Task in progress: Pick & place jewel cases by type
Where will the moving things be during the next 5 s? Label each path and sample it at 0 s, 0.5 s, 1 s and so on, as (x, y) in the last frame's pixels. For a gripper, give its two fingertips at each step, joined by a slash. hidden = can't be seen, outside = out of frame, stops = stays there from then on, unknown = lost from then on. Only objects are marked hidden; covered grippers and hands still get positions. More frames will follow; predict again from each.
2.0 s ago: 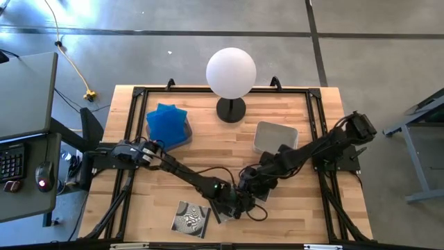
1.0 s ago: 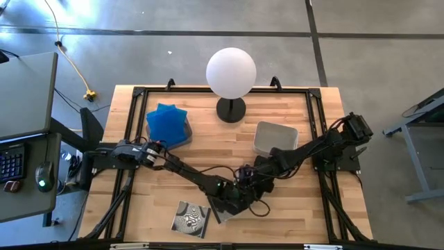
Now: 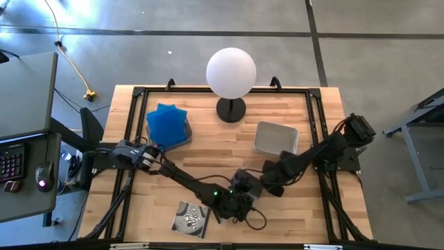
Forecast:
dark patterned jewel case: (247, 185) (254, 177) (271, 153) (275, 138) (272, 136) stops
robot's left gripper: (251, 187)/(250, 189) (253, 177)/(253, 178) (276, 156)/(276, 157) (275, 128)/(275, 129) (271, 128)/(271, 133) (275, 116)/(276, 125) (245, 130)/(245, 140) (233, 154)/(231, 163) (228, 153)/(226, 162) (219, 163)/(217, 172) (200, 186)/(196, 194)
robot's right gripper: (277, 176)/(279, 170) (294, 194)/(297, 188) (292, 206)/(294, 200) (288, 206)/(290, 200) (287, 206)/(288, 200) (281, 206)/(283, 200) (277, 207)/(277, 200) (286, 215)/(285, 208) (287, 218)/(286, 212) (299, 231)/(295, 225) (278, 227)/(275, 220)

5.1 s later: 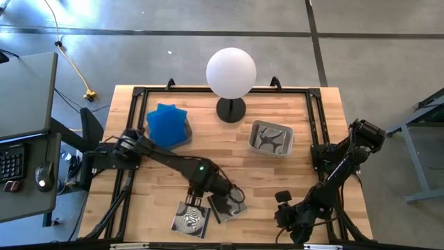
gray jewel case: (227, 203) (227, 203) (227, 203) (227, 203) (227, 203) (227, 203) (229, 203) (231, 201) stops
robot's left gripper: (199, 181)/(197, 190) (199, 170)/(200, 179) (211, 186)/(214, 194) (215, 180)/(218, 187) (221, 184)/(223, 191) (221, 186)/(224, 192) (224, 194)/(227, 200) (225, 194)/(228, 200) (232, 188)/(234, 195) (231, 188)/(234, 195) (228, 190)/(230, 197)
robot's right gripper: (278, 227)/(276, 220) (268, 227)/(266, 220) (251, 215)/(250, 207) (243, 215)/(240, 207) (244, 215)/(240, 205) (242, 211)/(239, 202) (241, 206)/(237, 197) (243, 203)/(240, 195) (248, 200)/(245, 191) stops

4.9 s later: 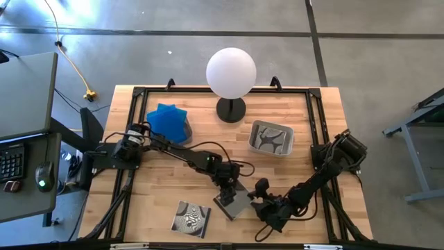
gray jewel case: (234, 200) (230, 203) (226, 206) (222, 209) (218, 212) (219, 211) (220, 212) (221, 215) (222, 215) (226, 201) (229, 194)
robot's left gripper: (228, 190)/(230, 197) (225, 193)/(228, 199) (222, 195)/(225, 201) (209, 207)/(213, 214) (202, 202)/(207, 209) (203, 205)/(208, 211) (205, 209)/(210, 214) (210, 209)/(214, 215) (214, 201)/(218, 207) (225, 194)/(229, 199) (230, 195)/(234, 200)
robot's right gripper: (248, 198)/(246, 189) (244, 199)/(242, 190) (243, 200)/(240, 191) (233, 197)/(230, 189) (233, 204)/(229, 195) (236, 206)/(232, 198) (236, 207)/(231, 199) (234, 209)/(229, 201) (235, 206)/(230, 198) (235, 200)/(233, 192) (236, 189)/(236, 181)

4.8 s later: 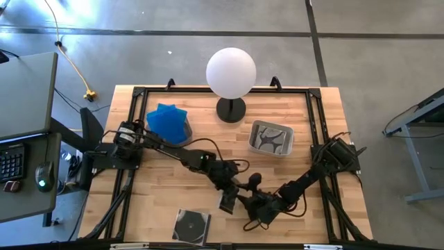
gray jewel case: (230, 197) (228, 190) (231, 189) (248, 158) (264, 127) (264, 133) (268, 137) stops
swirl-patterned jewel case: (191, 227) (191, 227) (191, 227) (191, 227) (191, 227) (191, 227) (191, 227) (191, 227) (191, 227) (192, 225) (200, 214)
robot's left gripper: (231, 197)/(235, 202) (228, 194)/(231, 197) (231, 192)/(231, 192) (252, 161)/(252, 161) (262, 130)/(263, 130) (261, 129)/(262, 133) (270, 123)/(271, 128) (264, 128)/(264, 133) (205, 175)/(203, 181) (187, 197)/(186, 205) (175, 205)/(176, 212)
robot's right gripper: (236, 189)/(236, 181) (237, 188)/(238, 180) (244, 191)/(246, 183) (268, 181)/(272, 172) (281, 173)/(283, 163) (278, 169)/(281, 160) (277, 166)/(279, 157) (274, 170)/(276, 161) (238, 198)/(235, 189) (208, 220)/(203, 212) (210, 200)/(207, 192)

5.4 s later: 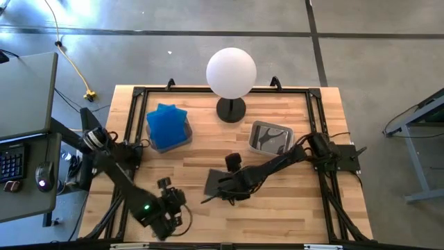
swirl-patterned jewel case: (222, 184) (226, 181) (227, 182) (228, 182) (227, 183) (226, 184) (227, 184) (229, 185) (230, 188) (230, 191) (225, 197)
robot's left gripper: (182, 195)/(184, 201) (213, 183)/(214, 189) (218, 184)/(218, 190) (224, 188)/(222, 199) (223, 192)/(221, 203) (223, 185)/(222, 196) (227, 183)/(226, 192) (231, 181)/(229, 191) (235, 179)/(233, 189) (233, 184)/(232, 190) (228, 198)/(226, 201)
robot's right gripper: (232, 177)/(230, 169) (244, 167)/(242, 159) (245, 162)/(243, 154) (240, 170)/(237, 163) (242, 170)/(239, 163) (239, 173)/(235, 167) (240, 178)/(236, 172) (243, 182)/(241, 177) (245, 190)/(243, 186) (246, 189)/(243, 184) (247, 192)/(245, 187)

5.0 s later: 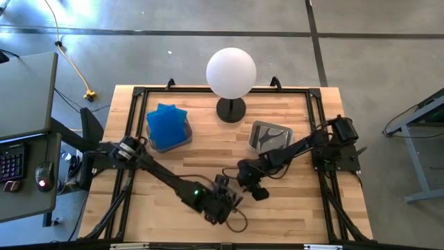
swirl-patterned jewel case: (226, 197) (224, 200) (235, 181) (250, 151) (270, 137) stops
robot's left gripper: (228, 197)/(227, 201) (227, 198)/(226, 201) (241, 178)/(241, 181) (254, 155)/(254, 157) (272, 136)/(272, 138) (276, 130)/(276, 132) (273, 102)/(275, 112) (218, 97)/(221, 109) (180, 134)/(185, 144) (176, 147)/(178, 158) (169, 150)/(169, 160)
robot's right gripper: (247, 192)/(245, 187) (265, 197)/(263, 192) (283, 222)/(282, 215) (288, 229)/(287, 222) (289, 229)/(288, 222) (288, 229)/(287, 222) (281, 221)/(281, 214) (296, 192)/(294, 185) (320, 197)/(314, 191) (312, 183)/(308, 177) (310, 184)/(306, 178)

